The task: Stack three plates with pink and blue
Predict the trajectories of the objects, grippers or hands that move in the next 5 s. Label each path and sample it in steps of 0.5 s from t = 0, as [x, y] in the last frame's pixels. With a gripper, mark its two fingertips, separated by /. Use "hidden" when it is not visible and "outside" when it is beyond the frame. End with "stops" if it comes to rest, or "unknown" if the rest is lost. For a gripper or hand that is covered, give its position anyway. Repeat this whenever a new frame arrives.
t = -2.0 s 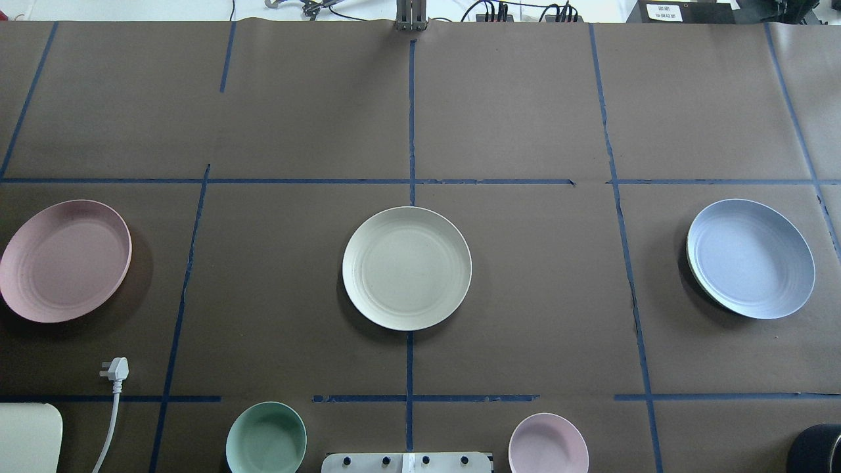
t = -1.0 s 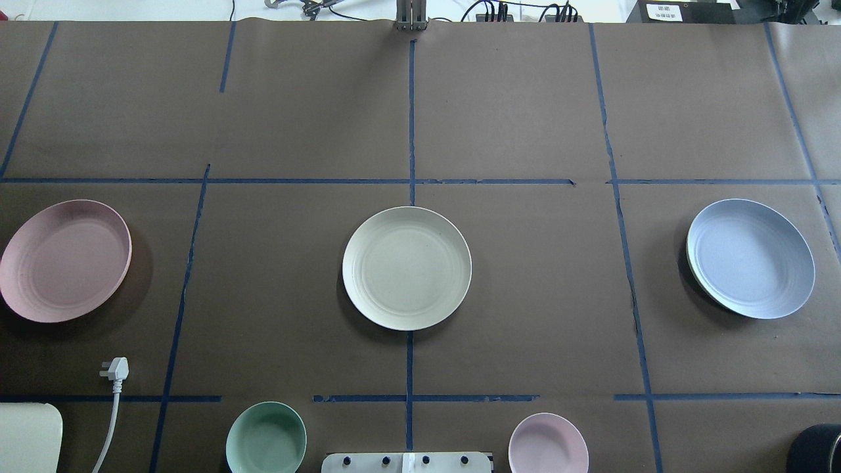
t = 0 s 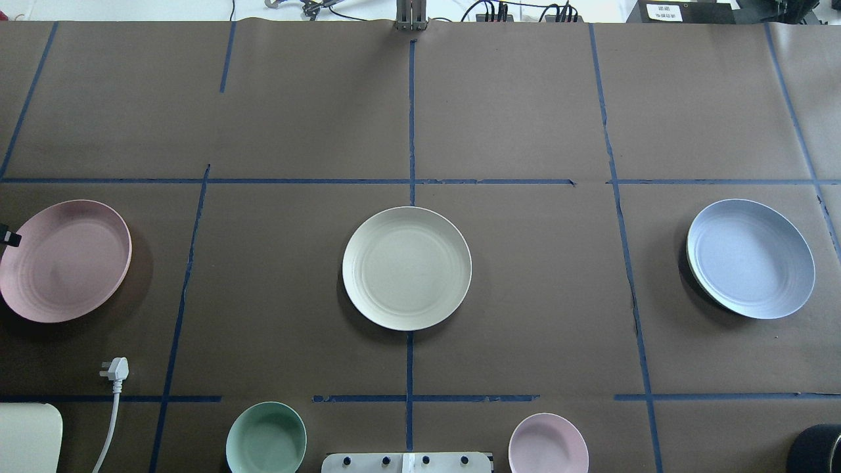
pink plate: [66, 260] [68, 260] [84, 257] [141, 239] [245, 205] [313, 220] [398, 264] [410, 265] stops
robot's left gripper: outside/[16, 241] outside/[24, 252] [16, 252]/[18, 252] [65, 224]/[67, 224] [182, 201]/[184, 201] [292, 234]/[294, 233] [334, 269]/[336, 269] [347, 274]/[349, 273] [333, 271]/[353, 266] [228, 225]/[275, 226] outside/[38, 206]

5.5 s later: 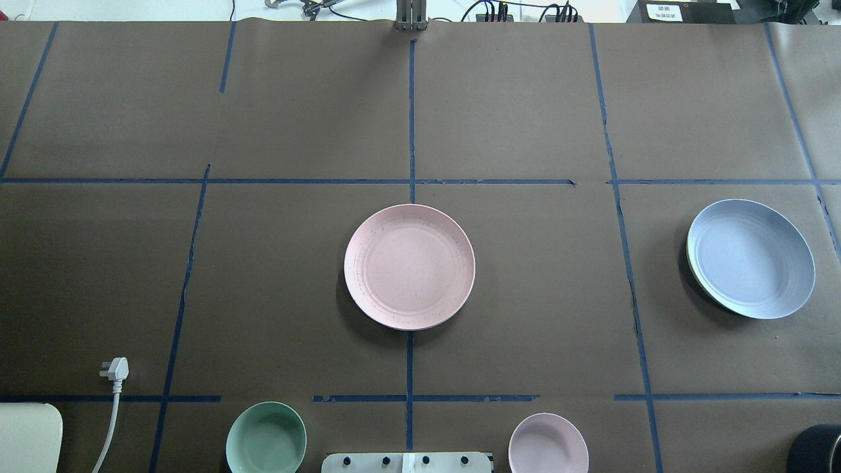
light blue plate: [750, 259] [750, 259] [750, 259] [736, 256] [685, 223] [605, 186] [508, 195] [423, 240] [410, 265] stops
robot's right gripper: outside [796, 253]/[835, 253] [779, 260]/[812, 262] [785, 261]/[789, 261] [753, 240]/[755, 240] [664, 189]/[666, 190] [541, 204]/[543, 205] [479, 253]/[482, 254] [467, 266]/[480, 270] [489, 223]/[534, 235] [629, 153]/[679, 152]

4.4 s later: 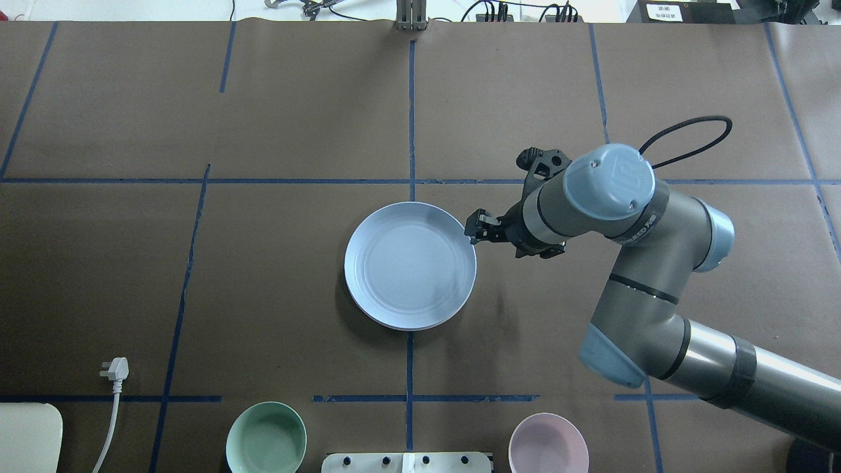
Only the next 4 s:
robot's right gripper: [475, 237]/[515, 249] [585, 166]/[635, 169] [785, 154]/[832, 142] outside outside stops

